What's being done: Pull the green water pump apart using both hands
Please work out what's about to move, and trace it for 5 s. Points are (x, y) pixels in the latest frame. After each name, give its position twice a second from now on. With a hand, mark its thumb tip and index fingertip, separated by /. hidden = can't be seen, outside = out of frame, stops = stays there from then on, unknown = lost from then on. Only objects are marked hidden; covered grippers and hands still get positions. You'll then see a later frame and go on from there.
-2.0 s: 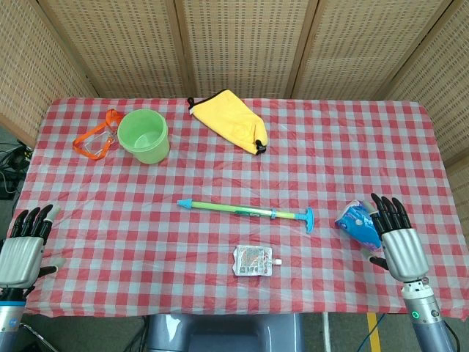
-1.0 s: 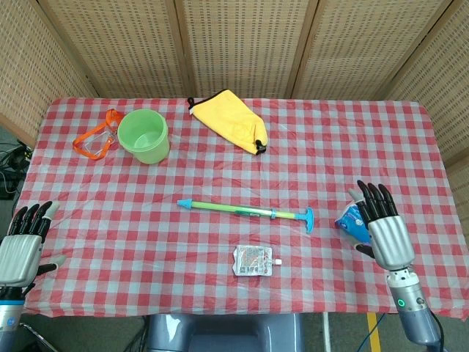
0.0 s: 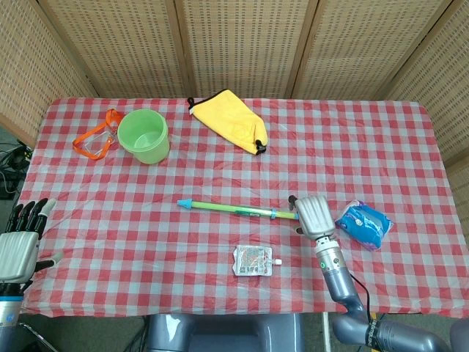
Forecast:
green water pump with blue ends: (246, 211) (246, 211) (246, 211) (246, 211) (242, 209) (237, 202) (234, 200) (233, 203) (235, 197) (231, 189) (234, 186)
left robot hand: (62, 254)/(55, 199) (63, 253)/(56, 199) (63, 252)/(56, 198) (63, 252)/(56, 198) (64, 252)/(57, 198) (66, 251)/(59, 197) (87, 236)/(84, 185) (130, 207)/(134, 168) (158, 207)/(163, 170) (170, 209)/(176, 179) (178, 203)/(181, 177)
right robot hand: (295, 227)/(291, 208) (290, 226)/(287, 209) (291, 223)/(289, 210) (293, 220)/(291, 210) (291, 216)/(290, 207) (289, 208)/(288, 199) (288, 202)/(287, 193) (286, 199)/(284, 189) (289, 194)/(288, 184) (286, 190)/(287, 181) (289, 189)/(290, 180)

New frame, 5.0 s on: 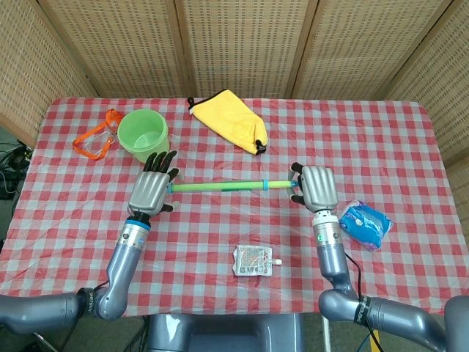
left robot hand: (178, 203)/(181, 177) (177, 196)/(178, 178) (180, 192)/(180, 180) (180, 192)/(180, 180) (178, 191)/(178, 180) (174, 191)/(174, 180) (168, 192)/(169, 181) (159, 192)/(160, 181) (148, 193)/(148, 182) (136, 193)/(136, 182) (129, 194)/(129, 183)
right robot hand: (289, 189)/(290, 180) (292, 188)/(292, 179) (292, 188)/(293, 179) (294, 188)/(295, 179) (295, 188)/(296, 179) (298, 187)/(299, 178) (302, 186)/(303, 176) (305, 185)/(308, 175) (311, 183)/(314, 173) (319, 180)/(321, 171) (327, 180)/(330, 170)

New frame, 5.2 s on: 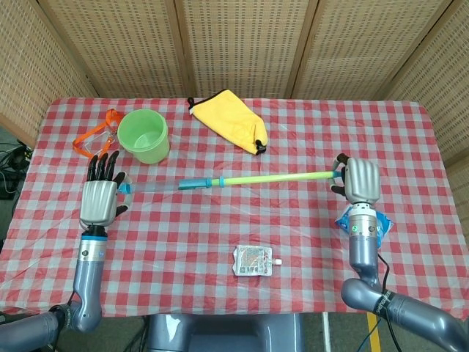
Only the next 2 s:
green water pump with blue ends: (232, 181) (240, 179) (251, 180) (255, 181) (253, 172)
left robot hand: (128, 194)/(128, 183) (129, 197)/(130, 177) (130, 202)/(130, 166) (122, 214)/(119, 171) (105, 236)/(101, 183)
right robot hand: (331, 180)/(333, 169) (337, 180)/(339, 170) (342, 190)/(347, 168) (347, 204)/(355, 160) (345, 210)/(355, 160)

